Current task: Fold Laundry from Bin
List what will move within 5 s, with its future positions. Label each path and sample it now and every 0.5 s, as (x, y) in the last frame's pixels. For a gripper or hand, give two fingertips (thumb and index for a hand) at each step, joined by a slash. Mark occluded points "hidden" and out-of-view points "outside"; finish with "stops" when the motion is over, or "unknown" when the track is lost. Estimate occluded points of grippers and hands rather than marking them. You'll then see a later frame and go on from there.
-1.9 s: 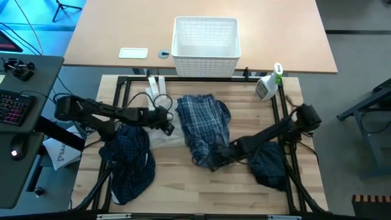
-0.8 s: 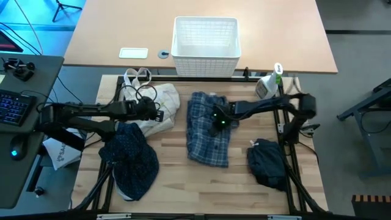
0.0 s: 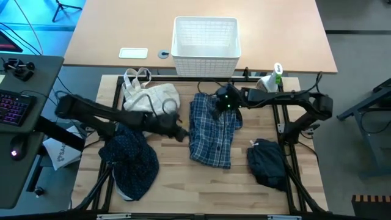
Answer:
blue plaid shirt: (213, 129) (213, 129) (207, 140) (205, 145) (206, 148) (204, 152) (205, 148) (207, 142) (209, 138) stops
robot's left gripper: (189, 135)/(189, 135) (198, 150)/(202, 150) (192, 170)/(192, 170) (187, 174)/(187, 175) (201, 179)/(203, 181) (194, 191)/(194, 191) (171, 175)/(171, 175) (187, 131)/(187, 131) (190, 110)/(190, 110) (187, 139)/(187, 139) (193, 125)/(193, 125)
robot's right gripper: (212, 107)/(212, 107) (217, 126)/(217, 126) (219, 137)/(219, 137) (216, 153)/(217, 151) (213, 157)/(213, 154) (208, 152)/(209, 151) (208, 135)/(208, 135) (220, 151)/(220, 151) (219, 137)/(219, 137) (214, 113)/(214, 113) (215, 99)/(215, 99)

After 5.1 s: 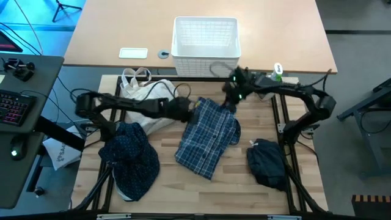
blue plaid shirt: (208, 136) (207, 132) (206, 128) (206, 128) (203, 131) (208, 135) (214, 140) (215, 140) (215, 134) (220, 125) (226, 118)
robot's left gripper: (198, 119)/(198, 119) (191, 120)/(191, 120) (188, 117)/(188, 117) (198, 132)/(198, 132) (196, 132)/(196, 132) (198, 132)/(198, 132) (201, 130)/(201, 130) (199, 142)/(199, 142) (185, 126)/(185, 126) (200, 125)/(200, 125) (208, 109)/(208, 109)
robot's right gripper: (219, 109)/(219, 109) (224, 118)/(224, 118) (216, 128)/(216, 128) (210, 170)/(207, 160) (208, 167)/(206, 160) (210, 161)/(210, 161) (211, 151)/(211, 150) (208, 137)/(208, 137) (208, 122)/(208, 122) (214, 112)/(214, 112) (224, 104)/(224, 104)

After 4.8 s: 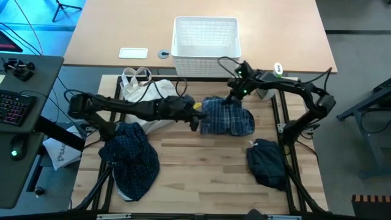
blue plaid shirt: (226, 117) (227, 118) (227, 116) (227, 114) (227, 112) (218, 127) (212, 139) (212, 142) (213, 140) (213, 138) (210, 137)
robot's left gripper: (207, 115)/(207, 115) (214, 96)/(215, 99) (216, 108)/(217, 115) (214, 113)/(214, 116) (214, 115)/(214, 115) (206, 124)/(206, 124) (202, 120)/(202, 120) (199, 124)/(200, 125) (190, 115)/(192, 118) (191, 136)/(192, 137) (190, 122)/(190, 122)
robot's right gripper: (222, 104)/(222, 104) (222, 106)/(222, 106) (220, 114)/(220, 114) (223, 105)/(223, 103) (232, 117)/(231, 110) (228, 130)/(228, 129) (223, 122)/(223, 122) (223, 126)/(223, 125) (230, 117)/(232, 115) (223, 138)/(223, 138) (223, 126)/(223, 126)

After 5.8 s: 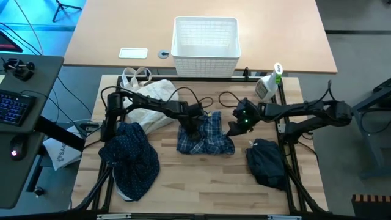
blue plaid shirt: (205, 135) (208, 130) (205, 121) (207, 76) (197, 15) (199, 40) (202, 42) (209, 43) (212, 44) (214, 47) (216, 49)
white plastic basket: (206, 46) (206, 46) (206, 46) (206, 46) (206, 46) (206, 46) (207, 46) (212, 46) stops
human hand: outside outside outside outside (229, 197)/(236, 189) (221, 172)/(229, 165) (225, 172)/(234, 164) (235, 173)/(242, 164) outside outside outside
robot's left gripper: (196, 140)/(196, 141) (203, 134)/(203, 134) (197, 119)/(197, 119) (173, 81)/(173, 81) (165, 71)/(165, 71) (165, 71)/(165, 71) (159, 63)/(159, 63) (160, 63)/(160, 63) (160, 63)/(160, 63) (158, 61)/(158, 61) (161, 67)/(161, 67)
robot's right gripper: (226, 136)/(230, 136) (211, 136)/(218, 138) (210, 129)/(211, 129) (212, 81)/(212, 81) (203, 18)/(203, 18) (200, 42)/(201, 42) (204, 45)/(205, 45) (214, 41)/(219, 42) (221, 35)/(227, 34) (217, 41)/(219, 39) (226, 94)/(226, 93)

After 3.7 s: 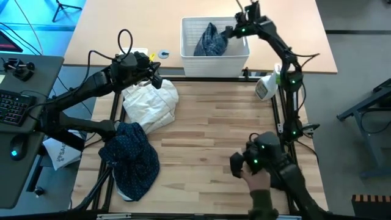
blue plaid shirt: (211, 43) (213, 45) (215, 48) stops
plain navy garment: (268, 163) (268, 163) (268, 163) (268, 163) (268, 163) (261, 158) (239, 149) (216, 140) (197, 133) stops
robot's left gripper: (160, 63)/(160, 63) (159, 62)/(159, 62) (158, 61)/(158, 61) (162, 70)/(162, 70) (171, 95)/(171, 95) (174, 111)/(174, 111) (182, 103)/(182, 103) (181, 111)/(181, 111) (185, 119)/(185, 119) (182, 128)/(182, 128) (171, 124)/(174, 127)
robot's right gripper: (221, 34)/(227, 34) (219, 39)/(223, 37) (221, 66)/(222, 64) (244, 116)/(244, 116) (257, 146)/(262, 142) (253, 139)/(253, 139) (225, 97)/(226, 96) (227, 150)/(229, 145) (216, 134)/(220, 129) (203, 127)/(208, 122) (212, 129)/(212, 128)

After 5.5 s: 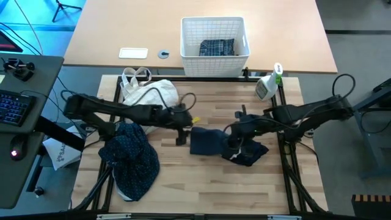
plain navy garment: (211, 142) (213, 144) (209, 135) (205, 120) (200, 127) (200, 127) (200, 123) (200, 119) (201, 119) (202, 122) (203, 125)
robot's left gripper: (195, 122)/(196, 132) (196, 139)/(196, 145) (185, 126)/(185, 126) (180, 112)/(180, 112) (181, 120)/(181, 120) (181, 121)/(181, 121) (180, 119)/(180, 119) (170, 109)/(170, 109) (171, 105)/(171, 105) (173, 90)/(173, 90) (172, 138)/(172, 138)
robot's right gripper: (228, 139)/(228, 139) (229, 138)/(229, 138) (227, 125)/(227, 125) (228, 113)/(231, 105) (215, 133)/(219, 130) (206, 122)/(212, 122) (205, 120)/(206, 120) (231, 99)/(231, 99) (233, 95)/(233, 95) (231, 88)/(231, 88) (229, 138)/(229, 138)

